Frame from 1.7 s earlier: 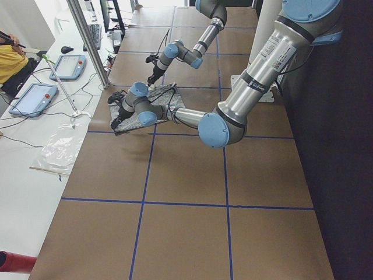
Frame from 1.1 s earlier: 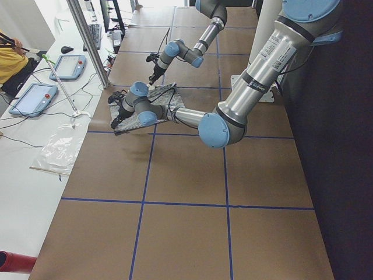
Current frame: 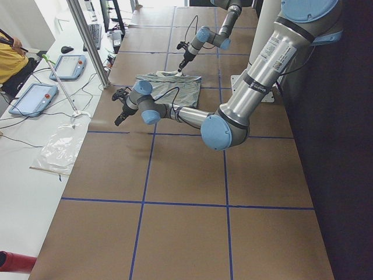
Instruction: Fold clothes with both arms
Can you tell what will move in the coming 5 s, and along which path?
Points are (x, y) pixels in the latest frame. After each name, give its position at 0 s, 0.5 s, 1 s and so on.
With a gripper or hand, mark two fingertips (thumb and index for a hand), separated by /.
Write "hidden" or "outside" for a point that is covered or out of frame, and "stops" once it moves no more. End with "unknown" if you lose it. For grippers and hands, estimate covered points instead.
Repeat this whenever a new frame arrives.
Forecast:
black tripod stick: (6, 40) (9, 38) (10, 36) (10, 34) (10, 33) (10, 33) (9, 34) (9, 35) (8, 34) (8, 31) (6, 31)
hand on the left: (19, 48)/(24, 53) (15, 44)/(19, 47) (12, 41)/(14, 42) (10, 39)/(9, 39) (9, 37)/(5, 37) (8, 36)/(4, 37) (8, 34)/(7, 36) (8, 32)/(10, 34) (7, 29)/(13, 32) stops
robot's left gripper: (117, 125)/(127, 117) (119, 125)/(128, 117) (120, 125)/(129, 116) (121, 125)/(130, 116) (122, 125)/(131, 116) (124, 127)/(133, 117) (125, 127)/(133, 118) (125, 126)/(134, 117) (127, 126)/(136, 117) stops
robot's right gripper: (179, 72)/(179, 72) (181, 71)/(182, 70) (183, 70)/(184, 66) (194, 74)/(194, 66) (203, 77)/(200, 71) (203, 77)/(201, 74) (203, 77)/(201, 74) (202, 75)/(201, 75) (199, 71)/(199, 71) (204, 71)/(204, 71) (207, 71)/(206, 69)

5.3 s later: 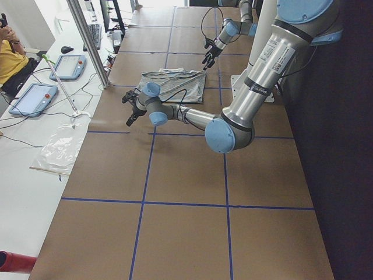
black tripod stick: (6, 31) (7, 31) (6, 33) (6, 35) (5, 37) (5, 40) (5, 38) (5, 37) (9, 33) (15, 28) (16, 26)
hand on the left: (5, 29)/(11, 30) (4, 28)/(8, 31) (5, 30)/(9, 34) (6, 32)/(10, 36) (6, 34)/(10, 38) (5, 36)/(8, 40) (5, 36)/(7, 40) (6, 37)/(5, 41) (9, 33)/(11, 38) (14, 29)/(20, 34) (14, 28)/(21, 33)
hand on the right: (13, 37)/(9, 33) (12, 35)/(9, 30) (12, 35)/(9, 30) (12, 35)/(8, 31) (11, 36)/(7, 32) (10, 38)/(6, 35) (10, 38)/(6, 35) (10, 38)/(5, 35) (14, 35)/(12, 31) (19, 31)/(20, 27) (20, 29)/(22, 24)
robot's right gripper: (204, 70)/(203, 66) (195, 71)/(194, 67) (197, 74)/(196, 71) (197, 74)/(197, 73) (196, 72)/(196, 72) (198, 71)/(198, 71) (201, 73)/(201, 73) (194, 71)/(193, 66) (182, 71)/(182, 63) (181, 74)/(179, 65) (179, 73)/(177, 63)

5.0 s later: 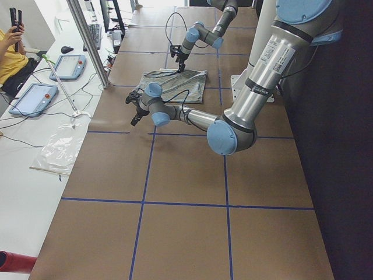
striped shirt: (173, 86) (173, 86) (173, 86) (173, 86) (173, 86) (172, 84) (171, 81) stops
black tripod stick: (16, 26) (17, 28) (17, 28) (17, 28) (16, 28) (17, 27) (17, 26) (18, 26) (11, 24) (4, 22) (4, 23)
hand on the left: (14, 28)/(22, 33) (8, 15)/(12, 13) (8, 14)/(11, 11) (8, 15)/(13, 15) (10, 18)/(16, 21) (11, 25)/(18, 27) (13, 31)/(19, 34) (14, 38)/(20, 40) (10, 37)/(15, 39) (5, 35)/(10, 38) (6, 37)/(10, 39)
robot's left gripper: (134, 125)/(142, 116) (134, 125)/(142, 116) (134, 125)/(142, 115) (134, 126)/(142, 116) (134, 127)/(142, 117) (134, 127)/(142, 117) (134, 127)/(142, 117) (134, 127)/(142, 117) (137, 118)/(145, 108) (164, 96)/(167, 83) (188, 91)/(187, 79)
robot's right gripper: (179, 73)/(177, 63) (176, 66)/(174, 57) (173, 67)/(172, 58) (169, 74)/(169, 64) (171, 76)/(170, 66) (170, 74)/(168, 64) (167, 66)/(165, 57) (165, 63)/(164, 53) (165, 63)/(164, 56) (175, 56)/(176, 52) (182, 50)/(185, 49)

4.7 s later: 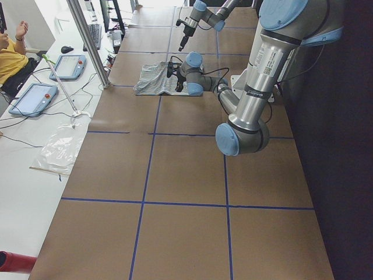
black tripod stick: (1, 21) (7, 24) (12, 28) (18, 31) (22, 30) (27, 27) (31, 25) (50, 25) (59, 24) stops
hand on the left: (4, 35)/(8, 37) (8, 38)/(12, 40) (12, 41)/(17, 43) (16, 44)/(21, 47) (18, 37)/(23, 38) (20, 30)/(24, 30) (21, 22)/(26, 21) (44, 14)/(47, 15) (54, 8)/(58, 11) (51, 7)/(56, 8) (32, 47)/(37, 49)
hand on the right: (22, 23)/(26, 23) (22, 25)/(26, 24) (23, 27)/(26, 24) (23, 29)/(26, 25) (21, 33)/(24, 29) (19, 37)/(23, 34) (17, 40)/(21, 38) (20, 41)/(24, 38) (22, 41)/(26, 38) (22, 41)/(26, 38) (19, 43)/(23, 42)
robot's left gripper: (177, 90)/(178, 77) (191, 92)/(190, 84) (194, 95)/(193, 87) (196, 95)/(195, 88) (197, 95)/(196, 88) (199, 96)/(198, 89) (200, 96)/(199, 89) (200, 94)/(200, 91) stops
robot's right gripper: (180, 52)/(182, 50) (183, 50)/(186, 48) (183, 50)/(186, 48) (183, 50)/(186, 49) (183, 50)/(185, 49) (183, 50)/(186, 49) (183, 50)/(186, 49) (183, 50)/(186, 49) (183, 50)/(186, 49) (189, 58)/(193, 55) (192, 65)/(197, 62)

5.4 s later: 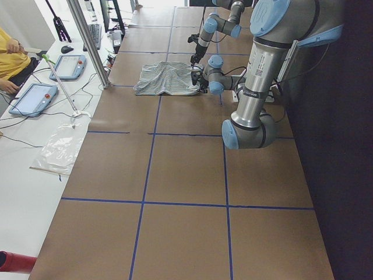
striped shirt: (170, 79) (170, 79) (170, 79) (170, 79) (170, 79) (170, 79) (173, 79) (177, 80) (182, 82) (186, 85) (188, 87)
hand on the left: (15, 85)/(19, 89) (21, 59)/(26, 62) (28, 32)/(32, 35) (36, 15)/(40, 17) (46, 6)/(50, 9) (50, 2)/(54, 5) (50, 3)/(54, 6) outside outside outside outside
hand on the right: (16, 44)/(20, 45) (33, 41)/(37, 42) (50, 37)/(55, 40) (59, 35)/(63, 39) stops
robot's left gripper: (200, 91)/(200, 91) (200, 91)/(200, 91) (200, 92)/(200, 91) (200, 92)/(200, 91) (200, 92)/(200, 91) (200, 91)/(200, 91) (203, 81)/(203, 81) (214, 66)/(214, 66) (208, 73)/(208, 73) (191, 75)/(191, 75) (183, 84)/(183, 84)
robot's right gripper: (192, 67)/(197, 64) (193, 70)/(198, 66) (195, 71)/(199, 67) (196, 72)/(200, 69) (196, 72)/(199, 70) (197, 71)/(198, 71) (198, 67)/(198, 67) (212, 56)/(213, 56) (212, 59)/(212, 59) (194, 61)/(194, 61) (181, 71)/(182, 71)

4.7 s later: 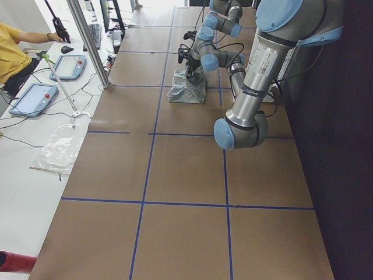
hand on the left: outside outside (10, 90)/(15, 94) (21, 78)/(25, 81) (34, 63)/(37, 65) (45, 50)/(48, 51) (51, 43)/(55, 44) (58, 36)/(61, 38) (59, 36)/(63, 37) (60, 37)/(64, 39) (60, 38)/(64, 40)
robot's left gripper: (187, 78)/(187, 78) (180, 89)/(180, 89) (179, 93)/(179, 93) (172, 94)/(173, 87) (167, 96)/(171, 85) (166, 96)/(171, 85) (166, 96)/(171, 85) (167, 97)/(171, 86) (171, 101)/(174, 90) (180, 100)/(183, 90) (179, 100)/(182, 91)
robot's right gripper: (187, 66)/(188, 65) (179, 74)/(180, 74) (178, 76)/(179, 75) (177, 75)/(181, 71) (186, 80)/(187, 73) (188, 84)/(188, 76) (179, 84)/(180, 75) (160, 76)/(163, 68) (151, 66)/(154, 58) (156, 61)/(158, 54) (157, 60)/(159, 53)

